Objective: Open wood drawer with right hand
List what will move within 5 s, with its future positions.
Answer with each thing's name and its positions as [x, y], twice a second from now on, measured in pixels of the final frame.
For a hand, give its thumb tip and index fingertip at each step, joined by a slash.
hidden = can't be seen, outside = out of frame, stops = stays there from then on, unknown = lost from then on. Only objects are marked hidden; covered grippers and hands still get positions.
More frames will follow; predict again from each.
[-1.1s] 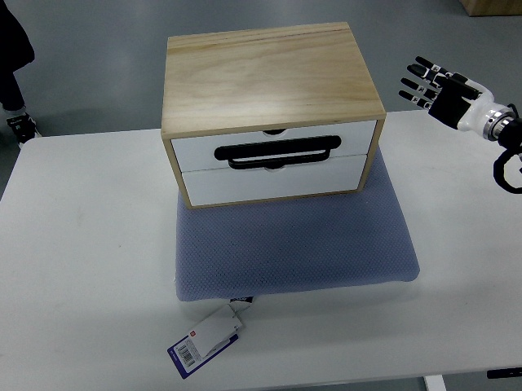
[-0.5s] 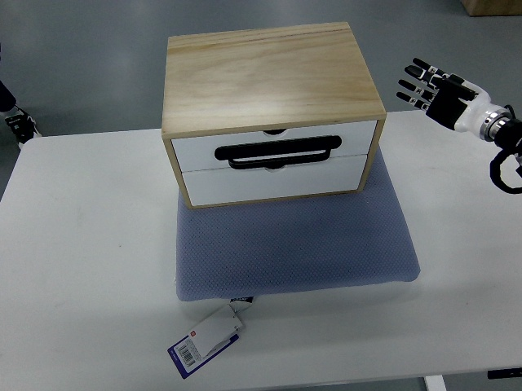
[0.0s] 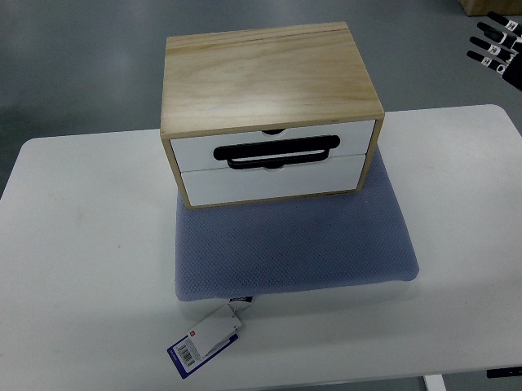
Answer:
black and white robot hand: [484, 33]/[489, 14] [473, 24]/[469, 5] [435, 66]/[412, 19] [375, 151]/[320, 71] [328, 191]/[268, 123] [312, 199]/[257, 140] [309, 202]/[258, 146] [310, 204]/[262, 150] [309, 208]/[261, 154] [307, 214]/[258, 159] [312, 218]/[263, 163]

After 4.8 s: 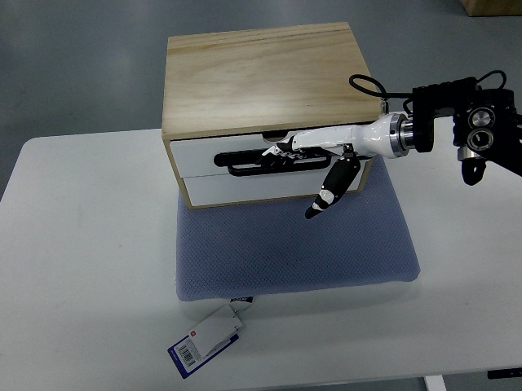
white-fronted wooden drawer with black handle: [274, 151] [276, 156] [275, 158] [277, 162] [279, 165] [280, 167] stops
black and white robot hand: [307, 217]/[255, 162] [320, 219]/[275, 165] [321, 225]/[272, 168] [325, 232]/[278, 177] [332, 237]/[283, 181] [339, 242]/[288, 186] [358, 211]/[310, 160] [394, 125]/[356, 87] [430, 40]/[402, 15] [436, 27]/[432, 13] [423, 49]/[441, 42]

